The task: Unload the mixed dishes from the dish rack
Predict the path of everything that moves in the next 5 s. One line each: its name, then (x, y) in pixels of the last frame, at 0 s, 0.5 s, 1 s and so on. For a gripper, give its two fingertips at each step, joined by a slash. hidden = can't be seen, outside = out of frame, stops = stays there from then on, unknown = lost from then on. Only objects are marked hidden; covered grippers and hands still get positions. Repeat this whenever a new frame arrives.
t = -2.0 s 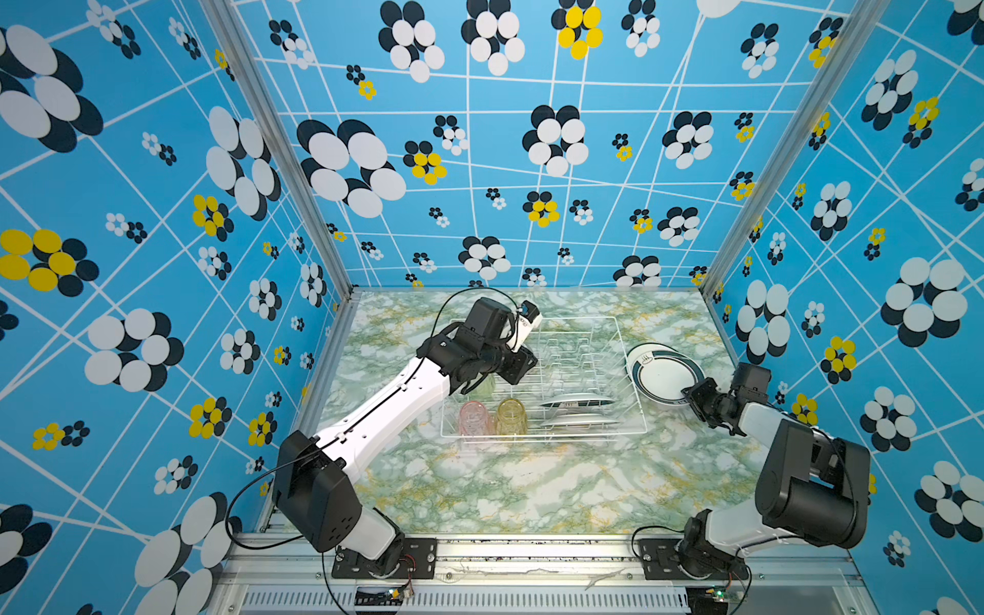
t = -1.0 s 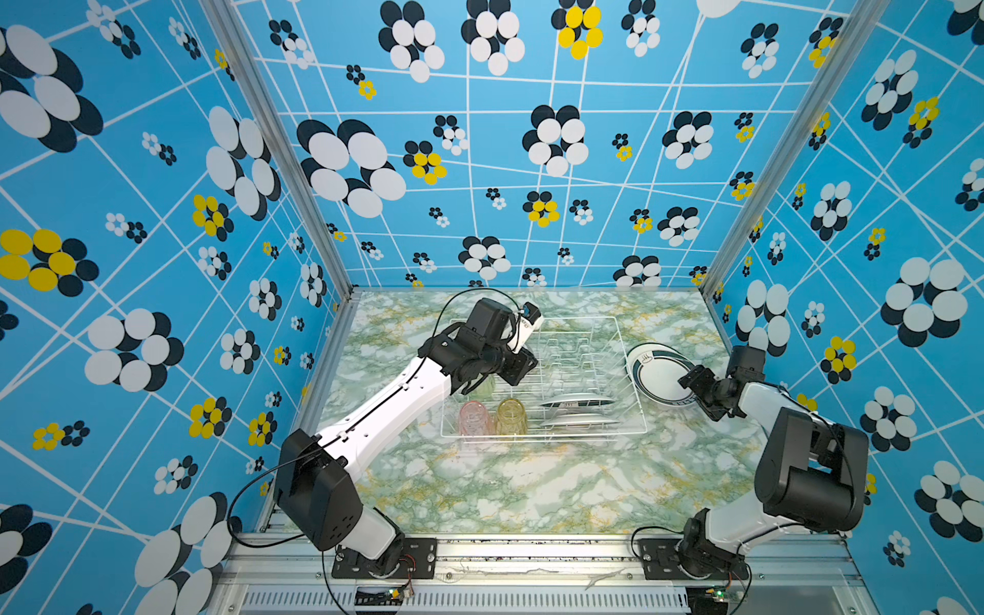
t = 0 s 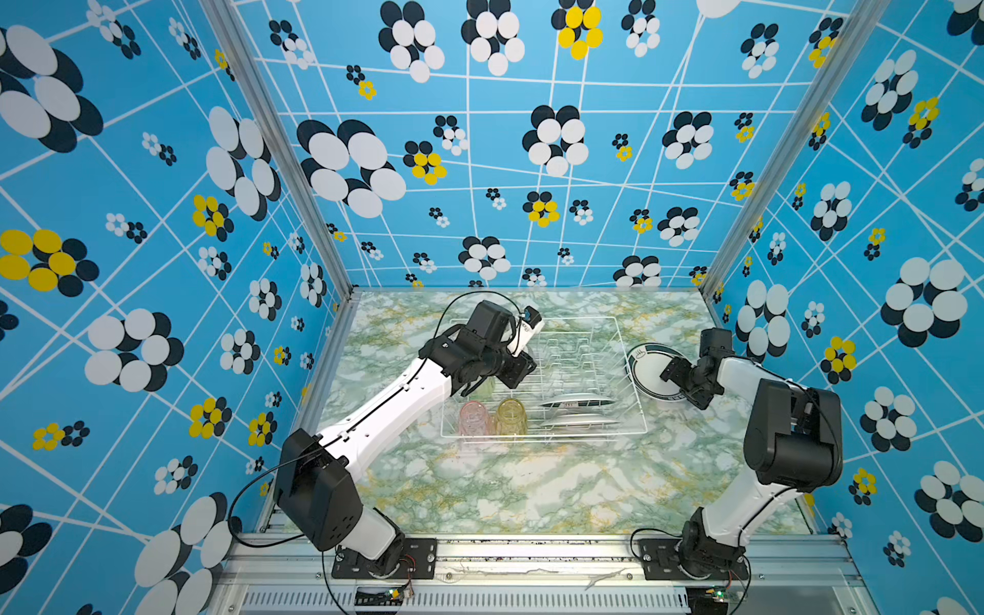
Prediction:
robot's left gripper: (525, 359)/(535, 367) (524, 359)/(535, 368) (524, 360)/(534, 369) (521, 364)/(533, 374) (555, 387)/(563, 401) (571, 390)/(577, 404) (576, 388)/(581, 402) (574, 381)/(577, 391) (573, 381)/(574, 385) stops
robot's right gripper: (663, 377)/(687, 397) (662, 374)/(688, 393) (661, 372)/(687, 390) (664, 376)/(691, 396) (679, 365)/(707, 385) (667, 369)/(697, 386) stops

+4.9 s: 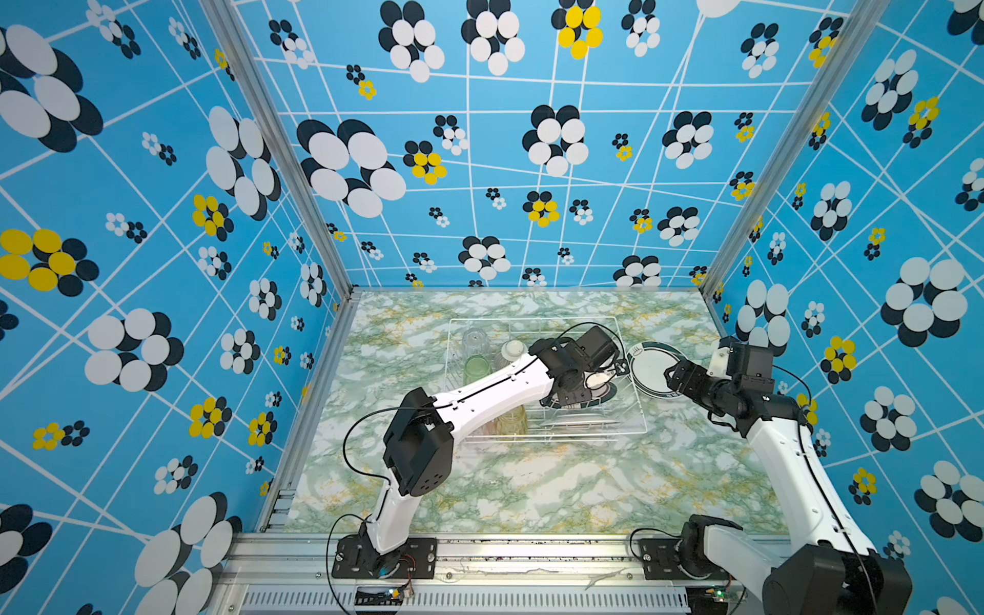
white plate with lettered dark green rim: (578, 394) (572, 357) (577, 333) (596, 331) (618, 335) (623, 335) (651, 335) (680, 335) (674, 351) (669, 366) (668, 368)
robot's left gripper: (574, 380)/(574, 382) (576, 358)/(577, 361) (546, 320)/(548, 321) (572, 327)/(574, 328) (590, 329)/(591, 329) (593, 330)/(596, 330) (573, 340)/(582, 344) (523, 360)/(534, 367) stops
robot's right gripper: (666, 373)/(696, 390) (667, 371)/(697, 388) (649, 363)/(666, 373) (641, 350)/(645, 352) (639, 346)/(641, 347) (641, 345)/(641, 345) (649, 339)/(650, 339) (695, 348)/(695, 350) (685, 371)/(686, 373) stops

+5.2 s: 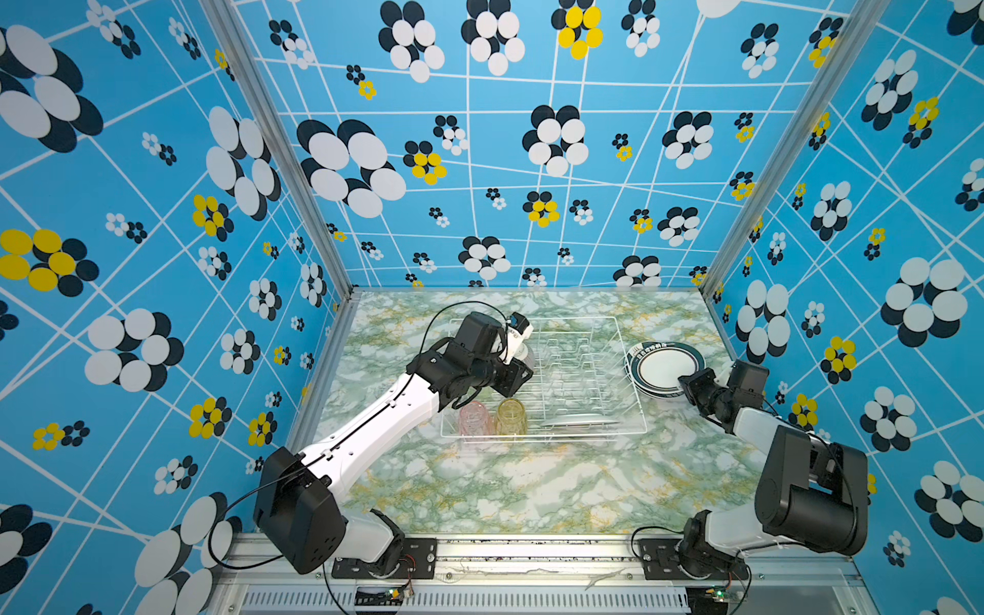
robot's right gripper: (680, 378)/(681, 379) (677, 383)/(680, 390) (675, 387)/(682, 398) (677, 391)/(685, 402) (676, 391)/(686, 404) (676, 388)/(688, 404) (676, 384)/(693, 405) (671, 380)/(691, 401) (667, 372)/(688, 391) (665, 369)/(688, 388) (668, 374)/(692, 395)

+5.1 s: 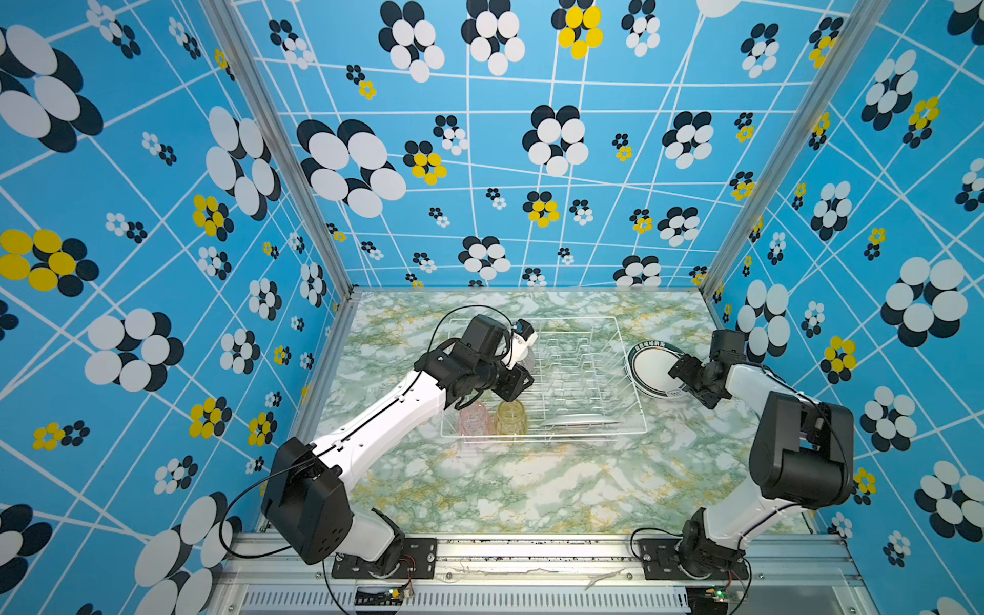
white plate with orange sunburst: (580, 418) (580, 418) (580, 418) (580, 418) (580, 418) (581, 417) (581, 416) (581, 414) (581, 413) (580, 401) (578, 382)
robot's left gripper: (521, 374)/(533, 382) (534, 379)/(545, 389) (562, 396)/(569, 409) (581, 419)/(585, 434) (581, 410)/(584, 425) (584, 411)/(586, 425) (582, 406)/(584, 415) (582, 403)/(582, 408) (581, 401)/(581, 404) (582, 398)/(582, 401) (578, 384)/(579, 386)
robot's right gripper: (672, 372)/(697, 393) (689, 360)/(717, 382) (682, 370)/(709, 391) (676, 371)/(703, 391) stops

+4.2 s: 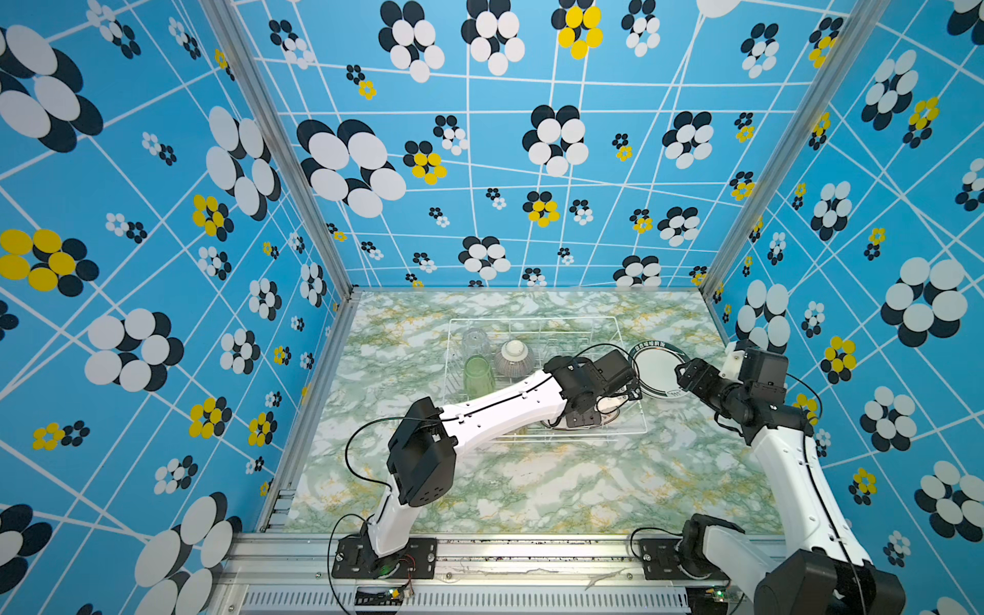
white plate with orange sunburst: (581, 412) (579, 393) (577, 375) (577, 355) (589, 343) (604, 343) (613, 338) (623, 332) (645, 345) (667, 359) (670, 363)
robot's left gripper: (581, 401)/(581, 403) (582, 393)/(583, 396) (573, 372)/(574, 374) (553, 341)/(555, 342) (567, 331)/(568, 331) (581, 336)/(582, 336) (585, 335)/(587, 336) (546, 332)/(555, 336) (488, 356)/(502, 361) stops
robot's right gripper: (677, 368)/(704, 388) (676, 369)/(703, 388) (671, 367)/(695, 384) (653, 356)/(662, 364) (630, 358)/(633, 359) (625, 353)/(626, 354) (628, 350)/(628, 350) (641, 335)/(641, 335) (695, 349)/(696, 350) (686, 368)/(686, 370) (684, 372)/(685, 374)

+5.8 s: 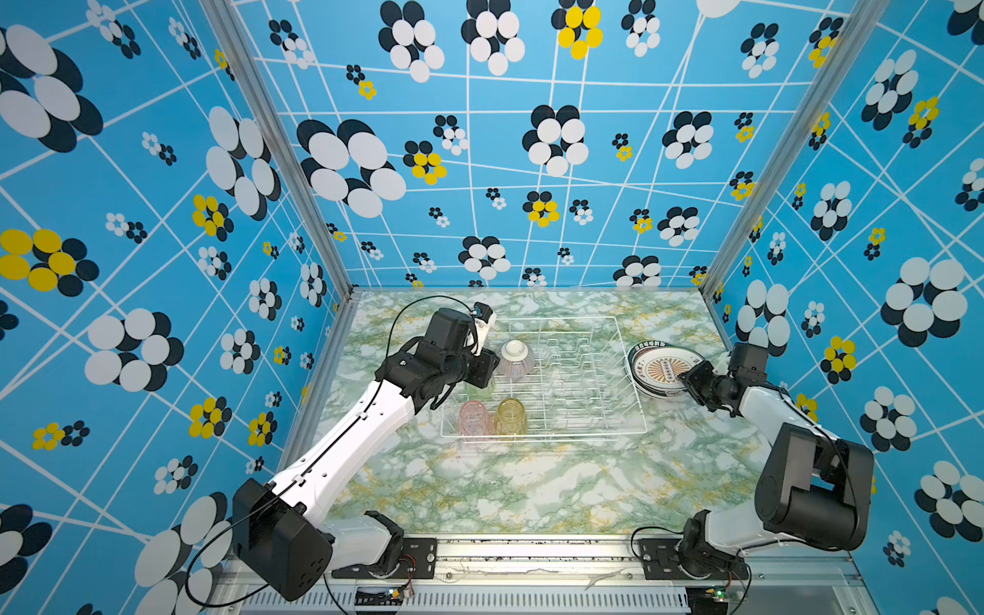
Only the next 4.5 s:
robot's left gripper: (485, 356)/(498, 361) (484, 359)/(498, 365) (483, 361)/(496, 366) (482, 362)/(498, 369) (487, 379)/(513, 394) (492, 404)/(522, 423) (498, 406)/(529, 425) (499, 411)/(524, 426) (498, 408)/(523, 421) (501, 395)/(526, 405)
robot's right gripper: (679, 376)/(685, 384) (681, 384)/(690, 394) (678, 391)/(690, 403) (676, 389)/(695, 406) (682, 374)/(703, 391) (666, 371)/(690, 385) (664, 371)/(686, 386) (662, 371)/(684, 386) (655, 370)/(675, 383) (628, 366)/(639, 374)

